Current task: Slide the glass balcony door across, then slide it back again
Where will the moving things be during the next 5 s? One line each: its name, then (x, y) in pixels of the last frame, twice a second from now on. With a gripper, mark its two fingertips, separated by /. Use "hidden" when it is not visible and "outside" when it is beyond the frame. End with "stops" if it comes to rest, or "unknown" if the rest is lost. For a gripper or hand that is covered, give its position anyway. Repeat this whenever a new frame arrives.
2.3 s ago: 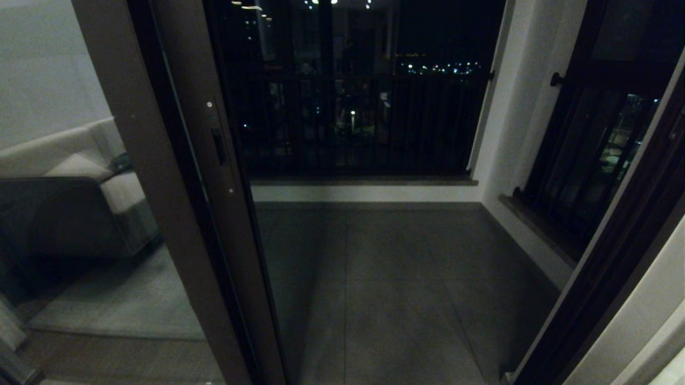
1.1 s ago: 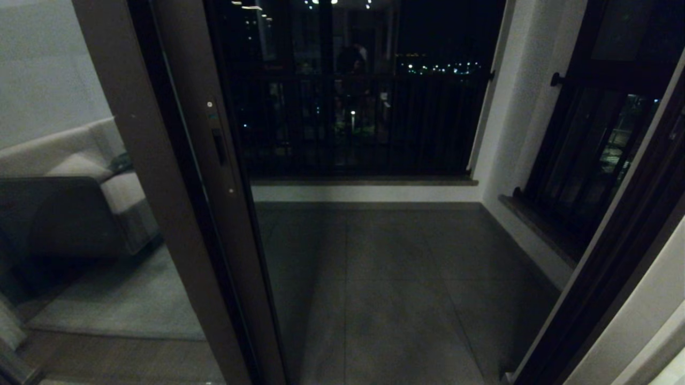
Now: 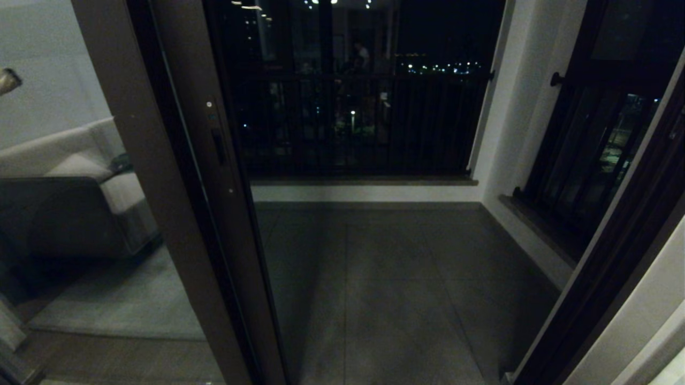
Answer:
left gripper: (21, 79)/(19, 84) (129, 122)/(128, 127) (204, 146)/(203, 151) (228, 143)/(227, 148) (226, 147)/(225, 151) (220, 150)/(219, 155) (234, 146)/(233, 150) (247, 147)/(246, 151) (255, 147)/(254, 151) (262, 145)/(261, 150) (268, 144)/(267, 148)

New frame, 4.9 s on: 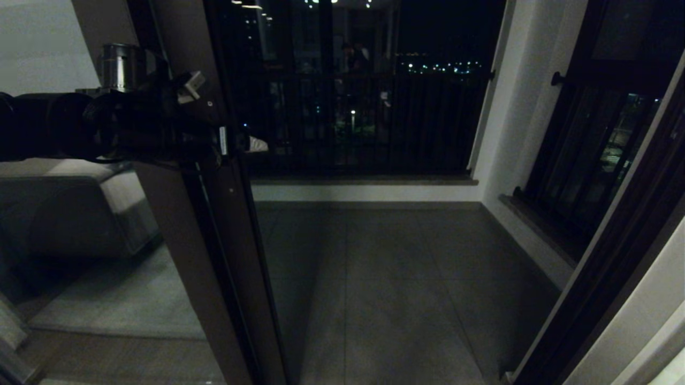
sliding glass door: (151, 190) (152, 190) (155, 190) (162, 190) (174, 190) (181, 190) (186, 190) (193, 190) (203, 190) (214, 190) (218, 190)
left gripper: (268, 144)/(267, 149) (271, 143)/(270, 148) (274, 143)/(273, 148) (284, 143)/(283, 148) (300, 143)/(299, 148) (309, 143)/(308, 148) (316, 143)/(316, 148) (326, 144)/(325, 148) (340, 145)/(339, 150) (354, 147)/(353, 151) (360, 147)/(359, 152)

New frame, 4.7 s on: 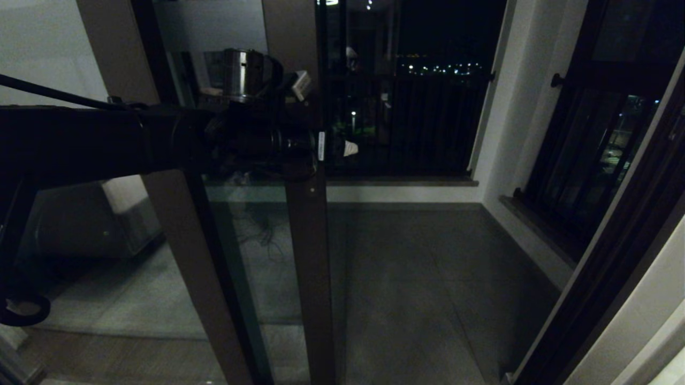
sliding glass door: (216, 190) (219, 190) (227, 190) (234, 190) (238, 190) (240, 190) (247, 190) (257, 190) (262, 190) stops
left gripper: (358, 147)/(356, 152) (363, 148)/(361, 152) (374, 149)/(373, 153) (384, 150)/(383, 155) (390, 151)/(389, 156) (393, 152)/(392, 156) (402, 153)/(402, 158) (414, 164)/(413, 169) (421, 169)/(420, 174) (424, 168)/(424, 173) (428, 169)/(427, 173)

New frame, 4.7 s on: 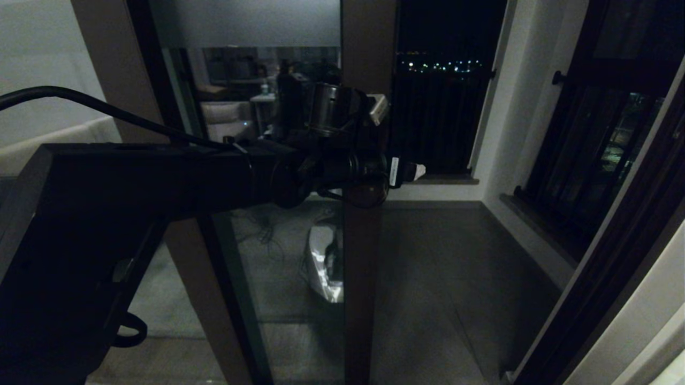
left gripper: (425, 168)/(425, 172) (429, 169)/(428, 174) (428, 168)/(427, 174) (395, 156)/(394, 161) (362, 144)/(361, 149) (246, 145)/(245, 153) outside outside outside outside outside

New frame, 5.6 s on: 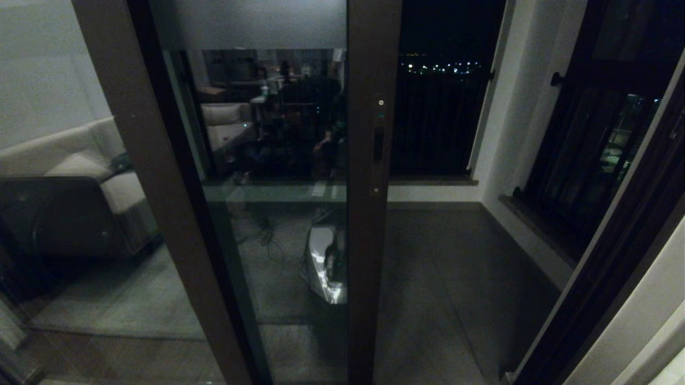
right gripper: outside outside outside outside (447, 71)/(447, 76) (424, 96)/(424, 101) (381, 148)/(382, 153) (380, 147)/(381, 152) (372, 149)/(374, 154) (377, 151)/(378, 155) (377, 153)/(378, 157)

